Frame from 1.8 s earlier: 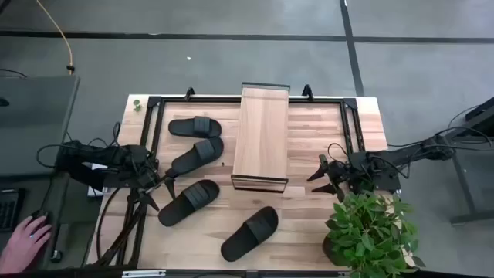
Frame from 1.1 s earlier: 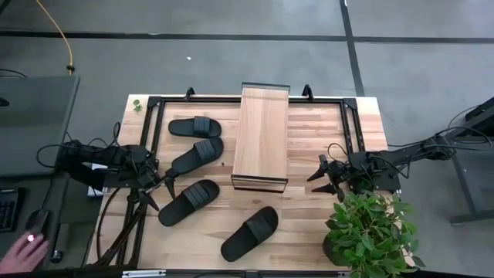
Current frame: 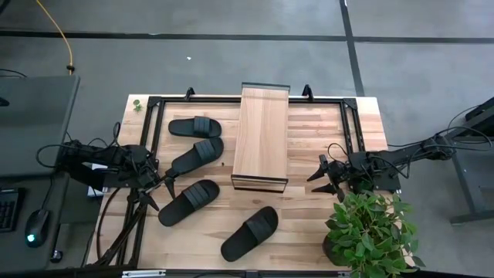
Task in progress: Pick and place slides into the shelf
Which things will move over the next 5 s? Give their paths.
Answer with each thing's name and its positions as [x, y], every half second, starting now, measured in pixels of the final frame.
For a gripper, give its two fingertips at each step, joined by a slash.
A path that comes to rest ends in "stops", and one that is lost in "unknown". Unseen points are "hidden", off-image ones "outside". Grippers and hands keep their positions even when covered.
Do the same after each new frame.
robot's left gripper: [174, 202]/[159, 212] [174, 202]/[159, 212] [179, 196]/[167, 208] [182, 191]/[170, 204] [180, 165]/[170, 181] [170, 139]/[155, 145] [168, 136]/[152, 140] [172, 128]/[158, 130] [173, 127]/[160, 129] [176, 131]/[163, 132] [177, 127]/[167, 129]
robot's right gripper: [311, 191]/[307, 182] [311, 191]/[307, 182] [311, 191]/[307, 182] [311, 191]/[307, 182] [311, 191]/[307, 182] [312, 186]/[307, 180] [311, 176]/[307, 176] [310, 158]/[306, 161] [322, 145]/[315, 146] [323, 140]/[318, 140] [310, 151]/[306, 149]

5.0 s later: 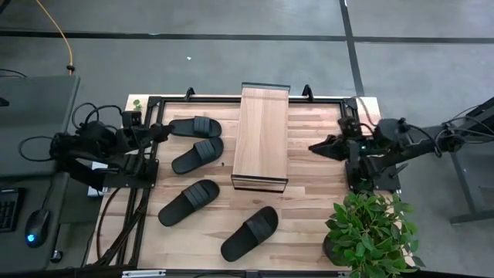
robot's left gripper: [177, 127]/[167, 129] [193, 139]/[185, 141] [197, 141]/[190, 143] [197, 141]/[190, 143] [198, 142]/[191, 144] stops
robot's right gripper: [310, 151]/[306, 149] [289, 187]/[289, 184] [282, 219]/[285, 214] [272, 233]/[275, 228] [265, 228]/[269, 223] [264, 228]/[268, 223] [254, 222]/[257, 218] [266, 229]/[271, 223] [260, 232]/[264, 227] [247, 221]/[250, 219] [244, 211]/[247, 209]

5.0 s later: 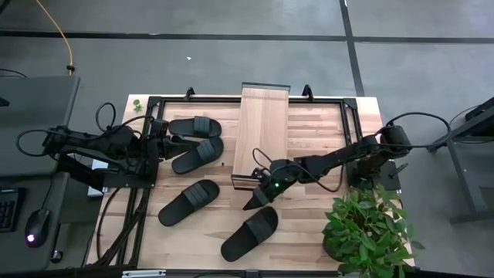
black slide sandal: [249, 234] [249, 234] [249, 234] [249, 234] [249, 234] [249, 236] [247, 236] [246, 236] [238, 232] [229, 219] [229, 181]
robot's left gripper: [200, 144]/[194, 147] [202, 145]/[197, 148] [202, 146]/[196, 148] [202, 147]/[196, 149] [202, 147]/[196, 150] [202, 148]/[196, 150] [202, 148]/[196, 150] [202, 148]/[196, 150] [202, 150]/[195, 152] [201, 150]/[194, 153] [191, 139]/[182, 142]
robot's right gripper: [244, 211]/[247, 209] [256, 231]/[259, 227] [261, 231]/[265, 226] [262, 232]/[267, 227] [266, 229]/[271, 224] [262, 239]/[267, 234] [261, 240]/[264, 236] [262, 238]/[262, 238] [250, 235]/[250, 235] [244, 221]/[244, 221] [247, 187]/[247, 187]

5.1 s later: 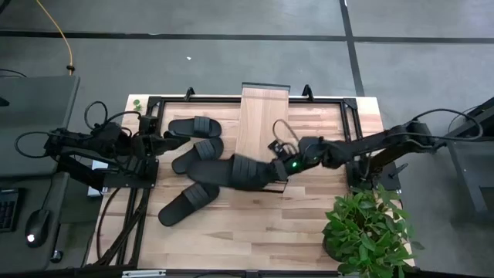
black slide sandal: [228, 173] [246, 150] [264, 127] [268, 126] [258, 137] [265, 142] [267, 147] [265, 151] [264, 153] [260, 155] [259, 164]
robot's right gripper: [249, 180]/[249, 180] [269, 156]/[269, 156] [282, 136]/[282, 136] [284, 133]/[284, 133] [274, 144]/[274, 144] [281, 146]/[281, 146] [281, 151]/[281, 151] [279, 156]/[280, 156] [278, 157]/[279, 157] [274, 158]/[274, 158] [275, 167]/[275, 167]

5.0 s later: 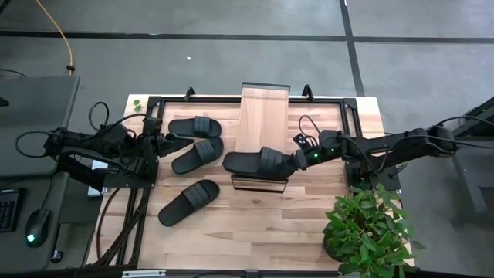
robot's left gripper: [194, 141]/[188, 144] [194, 141]/[188, 144] [194, 141]/[188, 143] [194, 141]/[188, 143] [195, 142]/[189, 144] [195, 142]/[189, 144] [195, 142]/[189, 144] [195, 148]/[189, 150] [193, 163]/[185, 165] [195, 161]/[191, 157] [203, 176]/[200, 172]
robot's right gripper: [275, 167]/[275, 167] [276, 167]/[276, 167] [278, 171]/[278, 171] [279, 172]/[279, 172] [280, 174]/[280, 174] [280, 174]/[281, 175] [288, 171]/[290, 171] [292, 147]/[292, 148] [292, 129]/[292, 130] [292, 128]/[293, 129] [292, 135]/[292, 134]

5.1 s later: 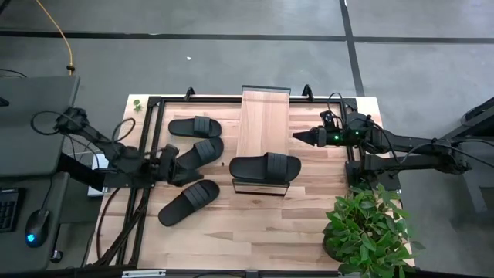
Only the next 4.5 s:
black slide sandal: [189, 202] [189, 202] [189, 202] [189, 202] [189, 202] [190, 201] [192, 199] [196, 195] stops
robot's left gripper: [203, 178]/[201, 174] [196, 183]/[195, 180] [191, 192]/[193, 190] [188, 209]/[195, 206] [185, 208]/[194, 205] [192, 199]/[201, 195] [193, 195]/[202, 192] [197, 193]/[198, 193] stops

